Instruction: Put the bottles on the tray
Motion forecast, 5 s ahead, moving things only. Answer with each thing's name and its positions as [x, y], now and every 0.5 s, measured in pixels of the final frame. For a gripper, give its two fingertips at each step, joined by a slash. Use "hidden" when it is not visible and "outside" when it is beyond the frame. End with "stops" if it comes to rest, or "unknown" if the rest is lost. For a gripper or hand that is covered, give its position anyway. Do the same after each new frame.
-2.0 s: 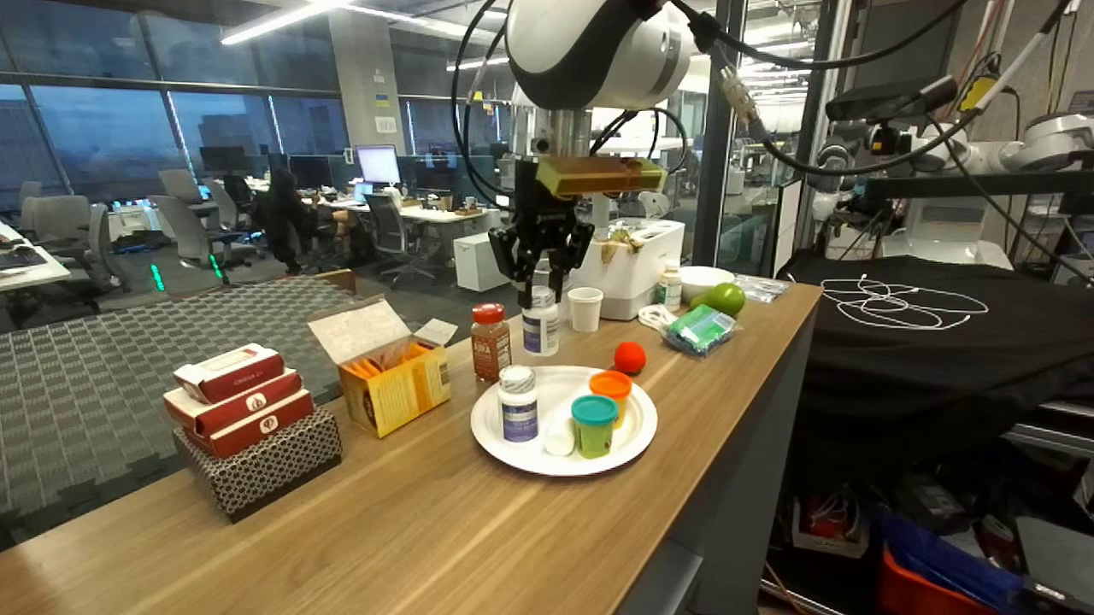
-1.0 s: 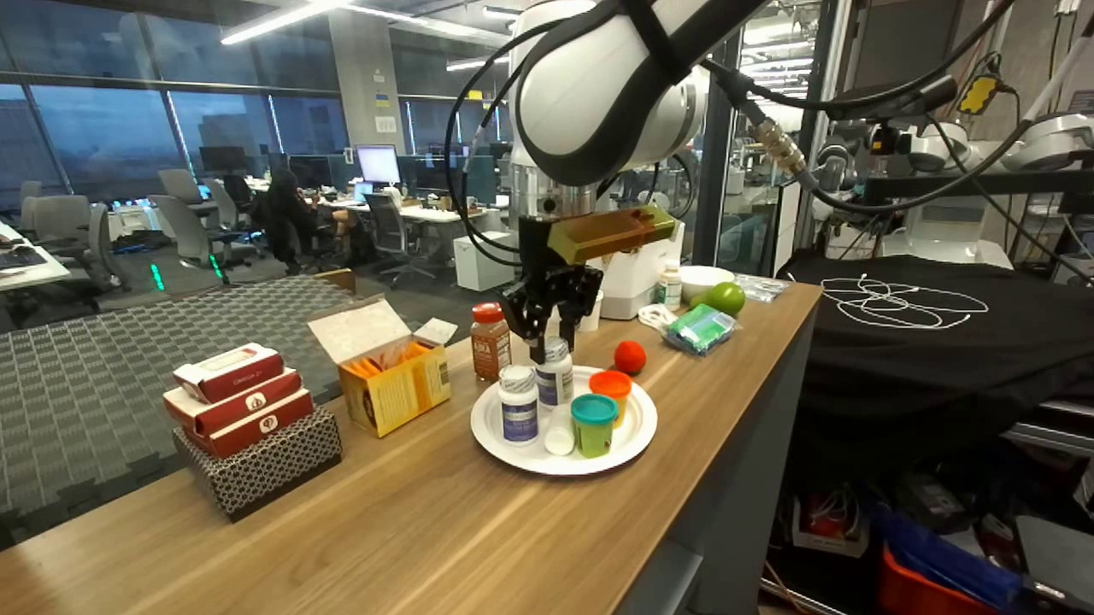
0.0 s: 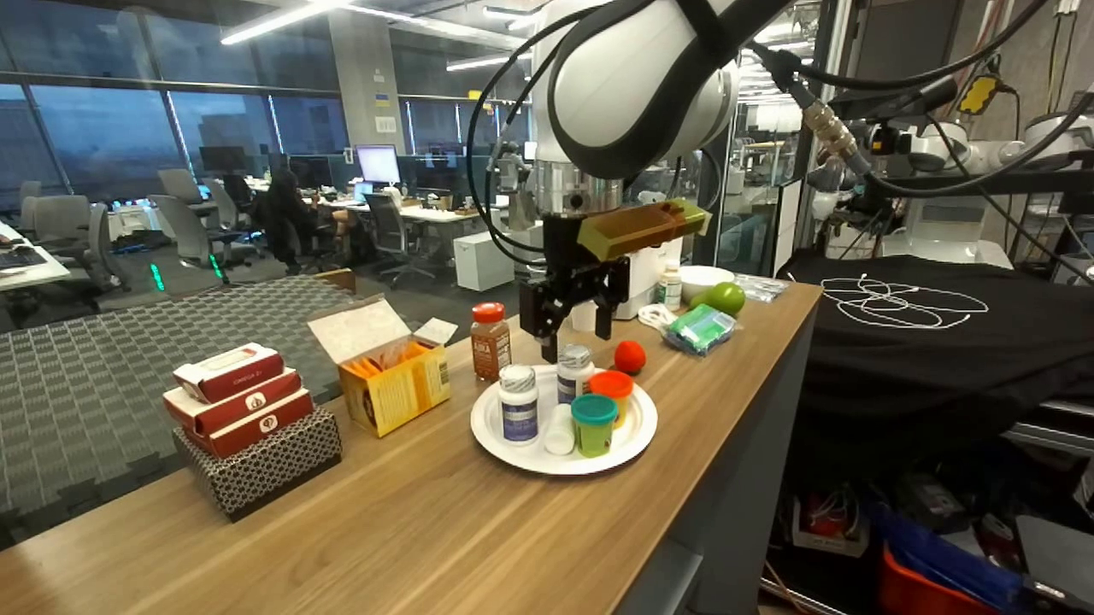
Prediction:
spice jar with red lid: [491, 343] [491, 343] [491, 343] [491, 343] [491, 343] [490, 338] [489, 330] [486, 320] [487, 319] [516, 338] [540, 360]
gripper: [600, 340]/[553, 362] [578, 305]/[525, 325] [553, 312]/[502, 333] [524, 298]/[476, 317] [513, 302]/[464, 319] [503, 319]/[474, 330] [504, 318]/[479, 328] [496, 290]/[470, 300] [496, 291]/[468, 301] [532, 312]/[503, 323] [555, 335]/[526, 346]

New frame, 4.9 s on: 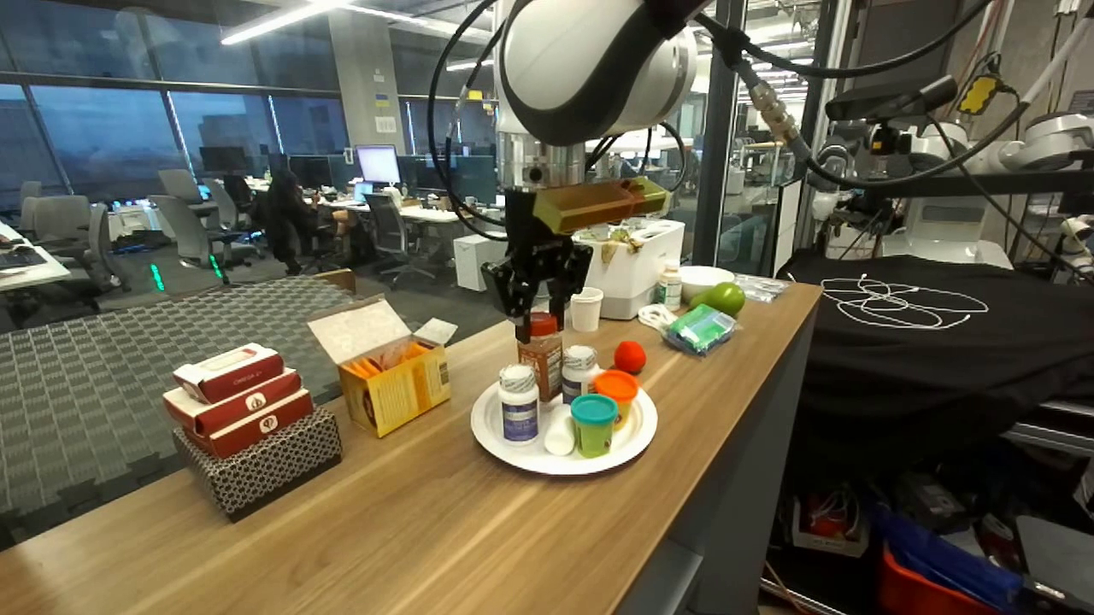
gripper: [555, 330]/[526, 341] [553, 340]/[524, 351] [558, 337]/[513, 353] [573, 300]/[517, 317] [645, 285]/[592, 298] [669, 309]/[617, 320] [679, 344]/[629, 357] [660, 347]/[612, 358] [649, 353]/[602, 365] [642, 367]/[614, 375] [639, 356]/[613, 362]

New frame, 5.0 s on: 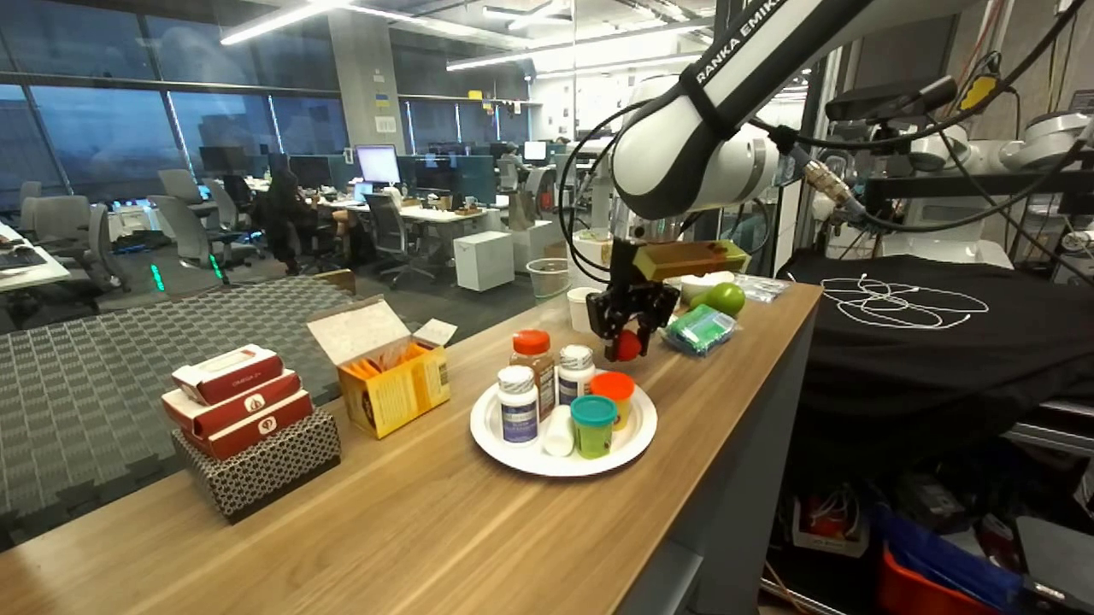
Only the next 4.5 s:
red ball-shaped toy: [626, 345] [601, 344] [576, 343] [572, 351] [565, 353] [554, 352] [553, 381] [554, 391] stops
gripper: [639, 356]/[613, 362] [621, 326]/[590, 332] [595, 354]/[556, 364] [588, 364]/[551, 376] [582, 364]/[549, 375] [569, 362]/[537, 372] [579, 343]/[523, 360] [578, 316]/[517, 330] [658, 272]/[598, 296] [774, 286]/[728, 317]

